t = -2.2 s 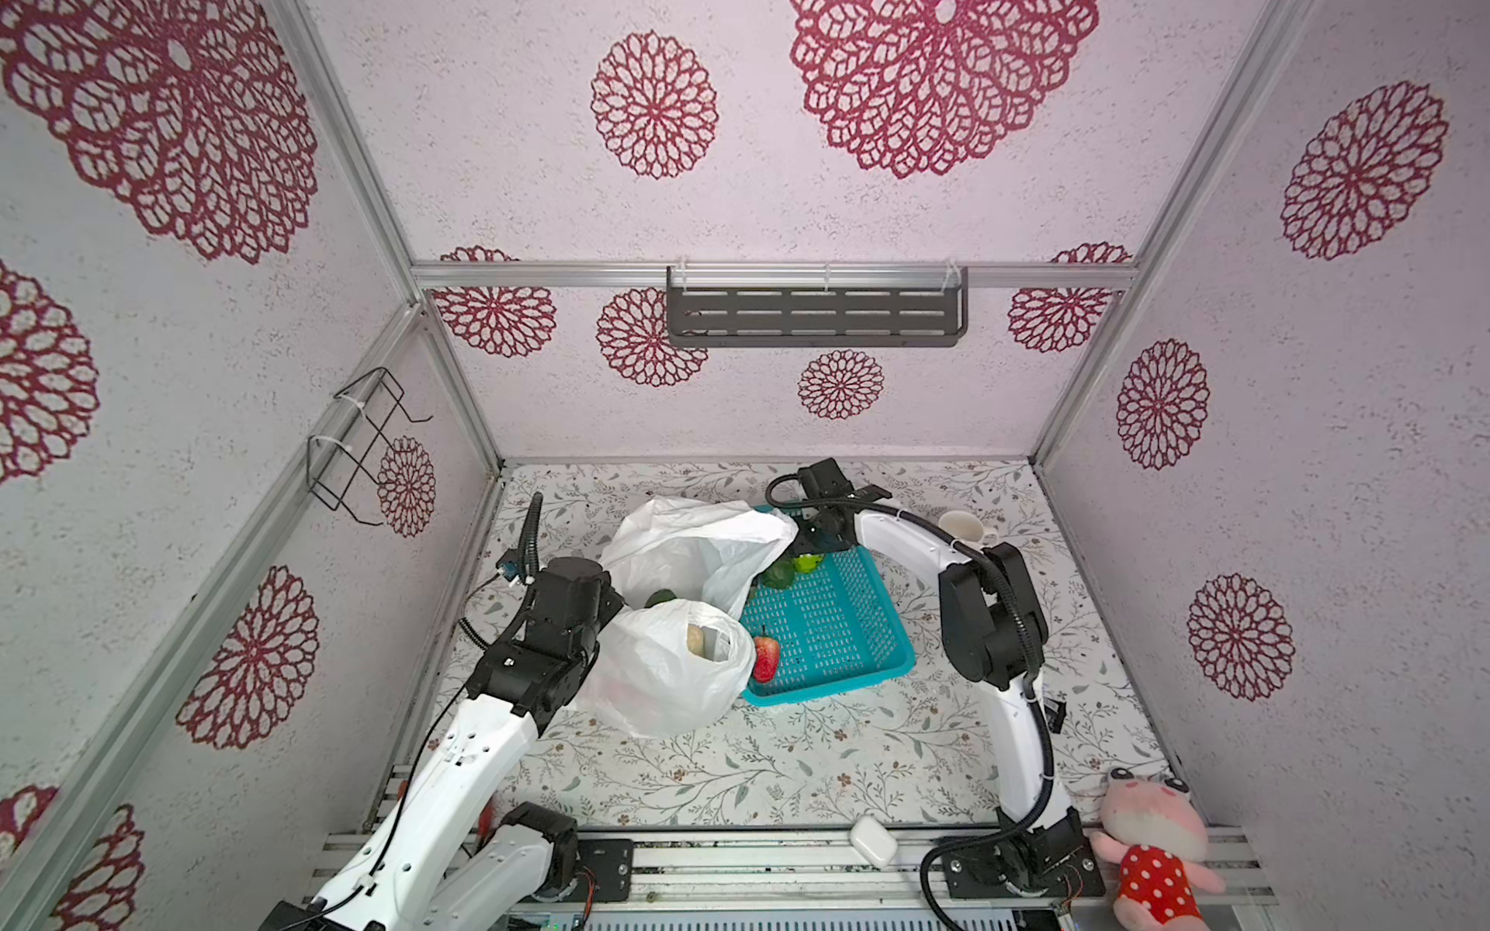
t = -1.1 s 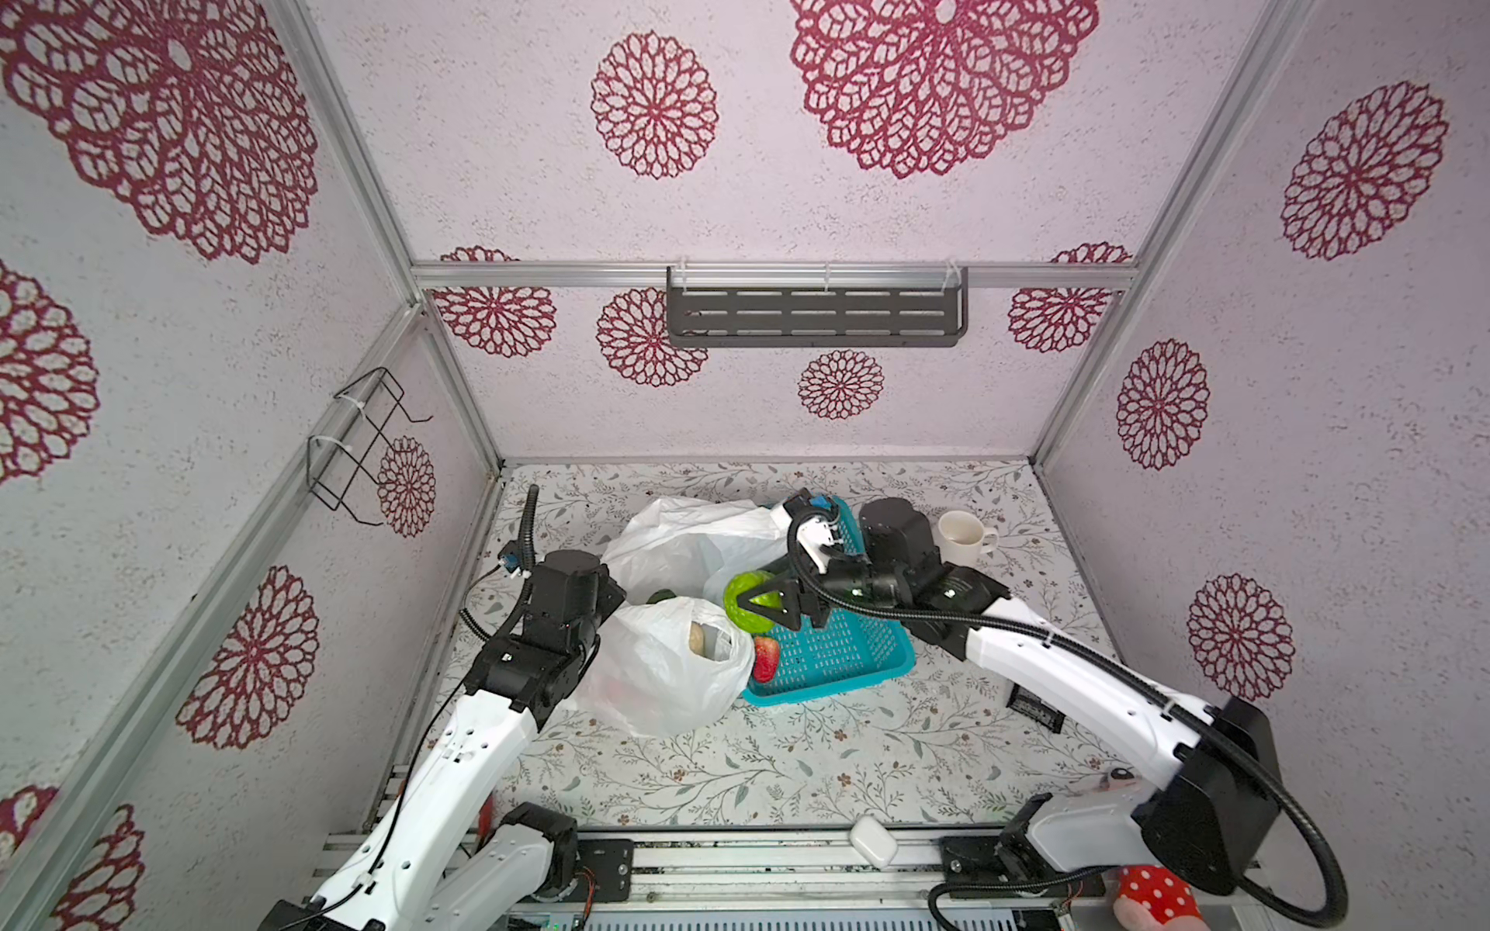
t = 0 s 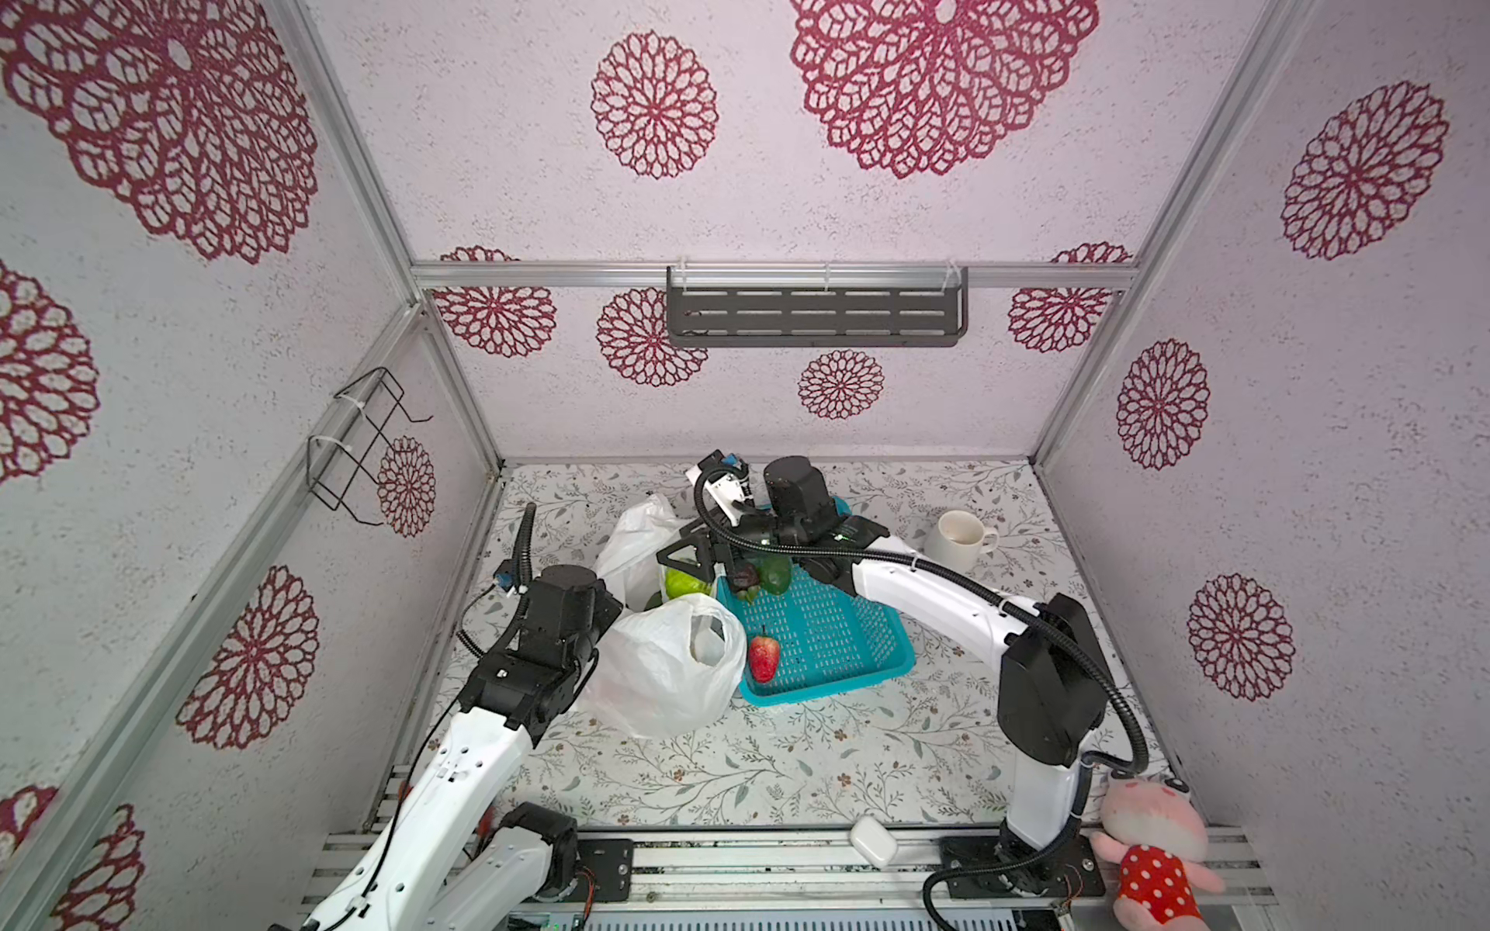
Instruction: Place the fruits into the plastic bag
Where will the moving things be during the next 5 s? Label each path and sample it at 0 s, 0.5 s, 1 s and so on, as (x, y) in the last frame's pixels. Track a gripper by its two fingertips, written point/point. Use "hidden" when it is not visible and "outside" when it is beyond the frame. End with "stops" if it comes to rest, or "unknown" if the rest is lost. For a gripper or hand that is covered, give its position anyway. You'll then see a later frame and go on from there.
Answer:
red strawberry: (764, 659) (764, 659) (764, 659) (764, 659) (764, 659) (764, 659) (764, 659) (764, 659) (762, 660) (771, 649) (730, 617)
robot's right gripper: (660, 556)/(682, 533) (743, 521)/(774, 510) (725, 533)/(754, 526) (716, 526)/(746, 519) (724, 529)/(734, 527) (731, 495)/(733, 494) (727, 480)/(751, 464) (797, 556)/(829, 541) (757, 664)/(786, 644) (763, 662)/(780, 649) (731, 594)/(745, 576)

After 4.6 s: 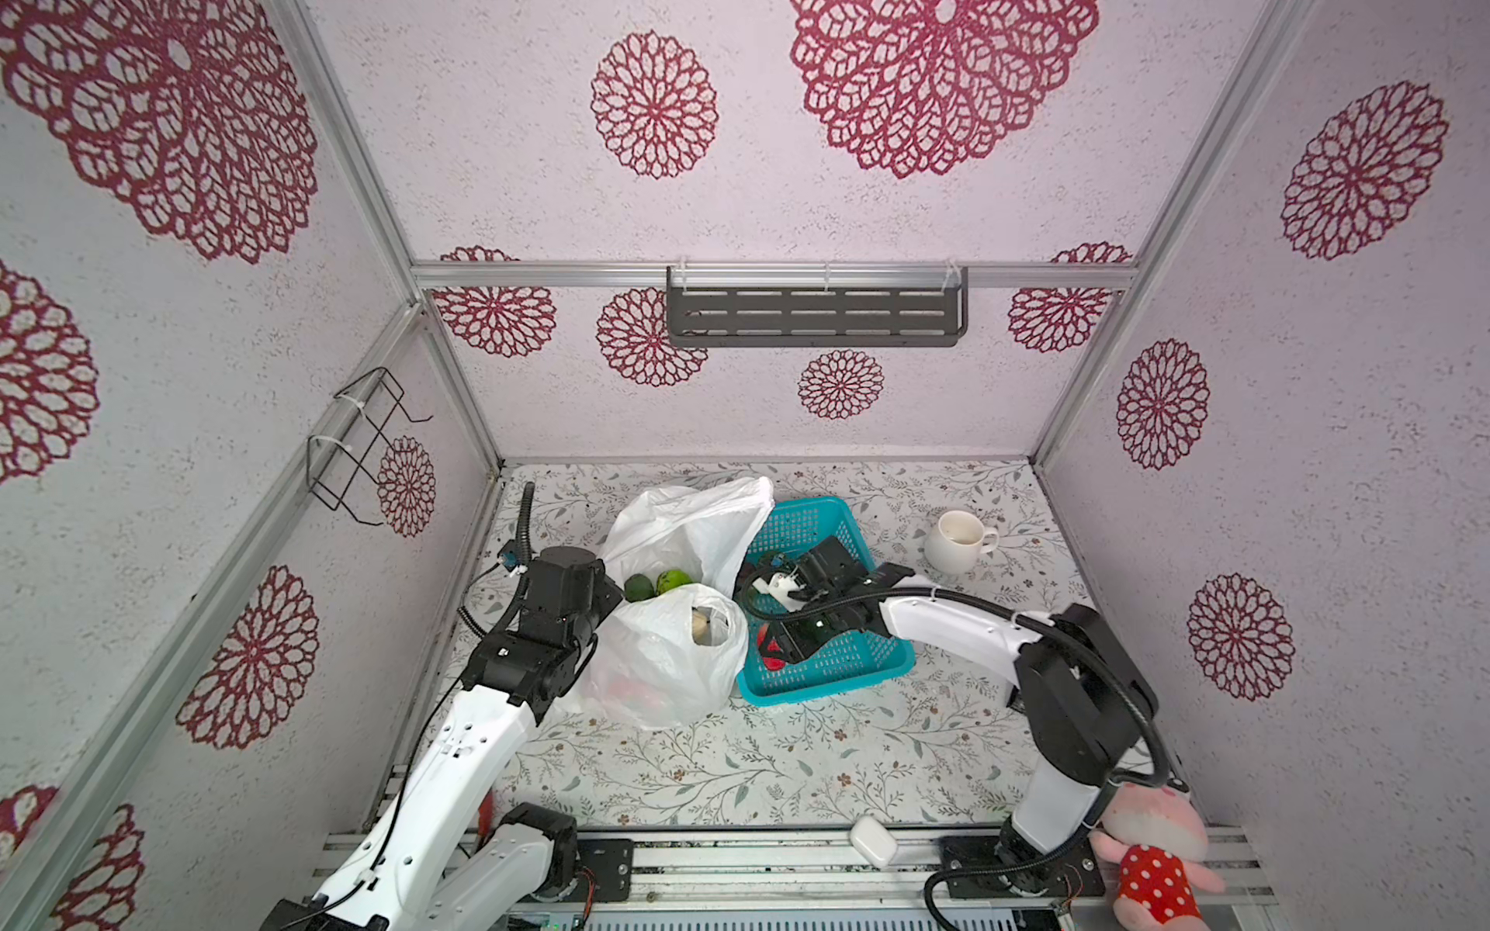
red strawberry: (773, 647) (719, 610) (675, 580) hidden hidden hidden hidden hidden hidden hidden hidden
dark green avocado: (775, 570) (775, 570) (775, 570) (775, 570) (775, 571) (776, 574) (776, 578) (755, 561) (679, 561) (650, 586) (647, 584)
robot's right gripper: (762, 653)/(779, 639) (719, 579)/(733, 562) (663, 579)/(690, 555) (733, 558)/(764, 529) (775, 529)/(810, 528) (759, 562)/(788, 564) (773, 572)/(790, 573) (737, 557)/(747, 550) (665, 548)/(675, 543) (642, 583)/(659, 562) (755, 506)/(778, 484)

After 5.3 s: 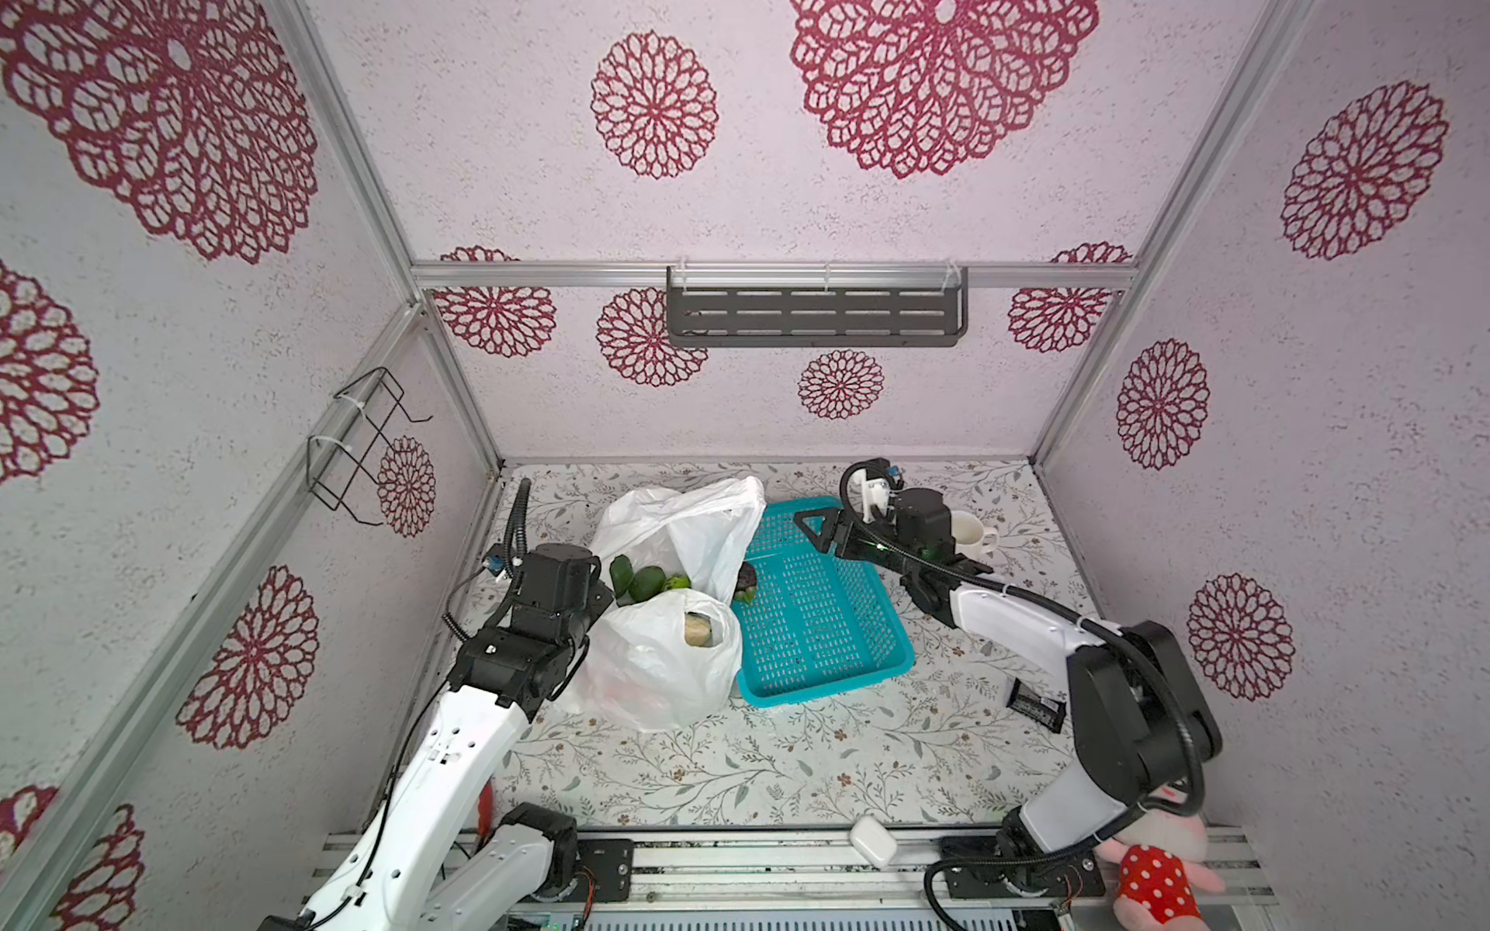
white plastic bag: (661, 603) (659, 600) (659, 603) (659, 605) (659, 606) (659, 607) (658, 607) (655, 603) (630, 563) (644, 554) (655, 561)
dark purple mangosteen: (743, 580) (743, 580) (740, 582) (789, 559) (708, 552) hidden hidden hidden hidden hidden hidden
robot's left gripper: (584, 589)/(585, 588) (588, 589)/(590, 587) (590, 590)/(591, 588) (585, 589)/(587, 588) (582, 592)/(583, 590) (583, 597)/(584, 595) (588, 595)/(590, 594) (586, 593)/(588, 591) (574, 576)/(576, 574) (599, 548)/(600, 546) (554, 553)/(600, 512)
robot's right gripper: (794, 519)/(821, 523) (730, 559)/(759, 562) (726, 583)/(749, 581) (772, 553)/(793, 551) (677, 541)/(691, 530) (672, 581)/(692, 561) (705, 617)/(728, 587) (711, 607)/(713, 605) (692, 526)/(694, 524) (722, 506)/(725, 504) (811, 501)/(851, 499)

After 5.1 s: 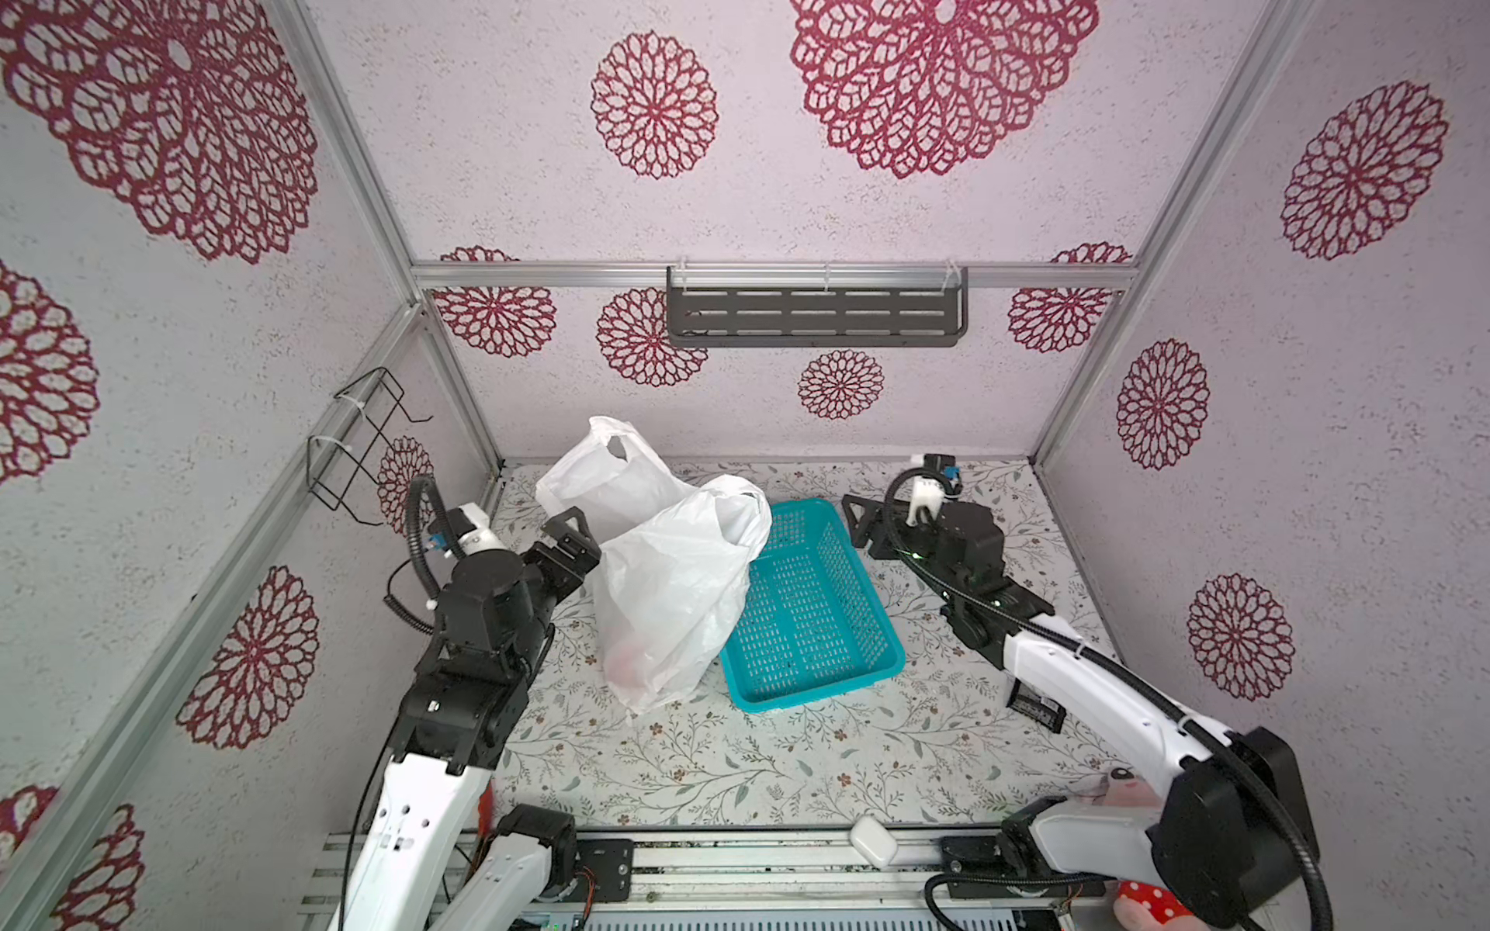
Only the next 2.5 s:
robot's left gripper: (531, 555)/(578, 512) (433, 658)/(489, 601) (444, 690)/(495, 643) (461, 626)/(515, 588) (492, 596)/(548, 571) (495, 591)/(551, 568)
robot's right gripper: (843, 501)/(883, 504) (953, 559)/(1014, 585) (948, 593)/(1010, 601) (965, 595)/(1030, 605) stops

